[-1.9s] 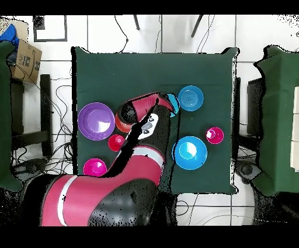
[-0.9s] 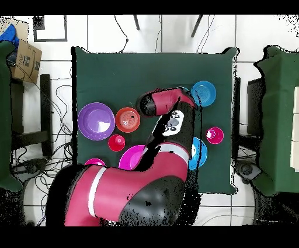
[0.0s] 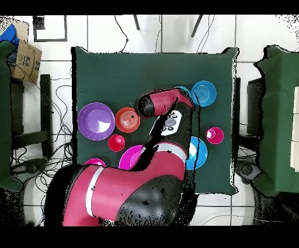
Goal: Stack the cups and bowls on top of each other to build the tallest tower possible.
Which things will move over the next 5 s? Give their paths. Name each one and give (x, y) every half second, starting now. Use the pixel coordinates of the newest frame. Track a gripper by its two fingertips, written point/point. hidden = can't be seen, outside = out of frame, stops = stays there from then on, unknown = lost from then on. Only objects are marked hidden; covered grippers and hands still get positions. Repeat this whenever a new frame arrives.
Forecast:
turquoise cup: (180, 98) (179, 97) (178, 97) (174, 96) (166, 93) (158, 90) (156, 89) stops
gripper: (172, 94)/(172, 94) (171, 94)/(171, 94) (171, 94)/(171, 94) (167, 93)/(167, 93) (158, 90)/(158, 90) (149, 87)/(149, 87) (147, 84)/(147, 84) stops

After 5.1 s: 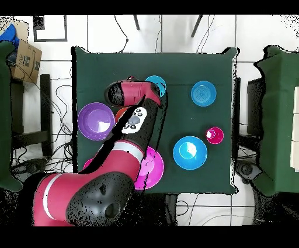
turquoise cup: (155, 87) (155, 87) (153, 87) (151, 87) (147, 89) (157, 94) (155, 97) (150, 100) (149, 101) hidden (149, 101)
gripper: (148, 83)/(148, 83) (148, 83)/(148, 83) (143, 82)/(150, 86) (140, 83)/(147, 87) (137, 87)/(143, 92) (145, 93)/(151, 99) (145, 97)/(153, 102) (132, 98)/(140, 102) (128, 95)/(136, 99) (127, 90)/(136, 95) (129, 98)/(138, 102)

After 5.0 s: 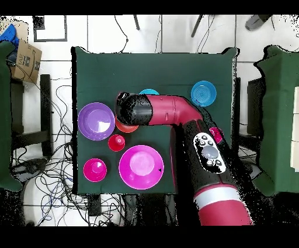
gripper: (129, 98)/(138, 102) (128, 120)/(137, 123) (124, 133)/(133, 135) (126, 134)/(135, 135) (128, 134)/(138, 135) (127, 133)/(136, 133) (132, 138)/(141, 139) (138, 138)/(146, 140) (138, 134)/(146, 137) (135, 126)/(143, 129) (131, 123)/(139, 126)

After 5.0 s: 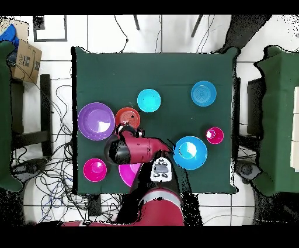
small orange bowl: (128, 120) (128, 120) (128, 118) (127, 117) (128, 116) (126, 116) (123, 117) (121, 117) (121, 115) (124, 113) (123, 111)
gripper: (130, 123)/(139, 126) (132, 125)/(140, 128) (135, 124)/(142, 127) (139, 122)/(139, 122) (140, 119)/(140, 119) (139, 120)/(139, 120) (136, 122)/(136, 122) (133, 122)/(133, 122) (134, 120)/(134, 120) (137, 119)/(137, 119) (138, 117)/(138, 117)

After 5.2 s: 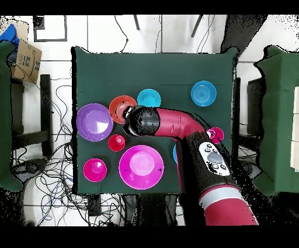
small orange bowl: (123, 109) (125, 110) (132, 109) (138, 110) (146, 107) (154, 102) (155, 101) (150, 101) (144, 101) (141, 101) (141, 101)
gripper: (137, 116)/(137, 116) (138, 116)/(138, 116) (145, 115)/(145, 115) (151, 116)/(151, 116) (159, 112)/(159, 112) (169, 104)/(169, 104) (168, 105)/(168, 105) (163, 105)/(163, 105) (157, 104)/(157, 104) (154, 105)/(154, 105) (153, 105)/(153, 105)

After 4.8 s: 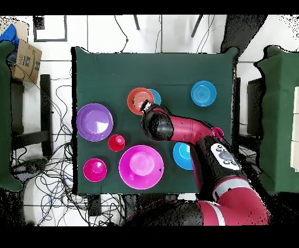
small orange bowl: (141, 101) (141, 101) (141, 102) (142, 104) (142, 105) (145, 106) (150, 103) (154, 102) stops
gripper: (153, 105)/(153, 105) (153, 105)/(153, 105) (153, 106)/(153, 106) (155, 108)/(155, 108) (154, 109)/(154, 109) (155, 111)/(155, 111) (160, 108)/(160, 108) (165, 107)/(165, 107) (166, 106)/(166, 106) (167, 104)/(167, 104) (164, 106)/(164, 106)

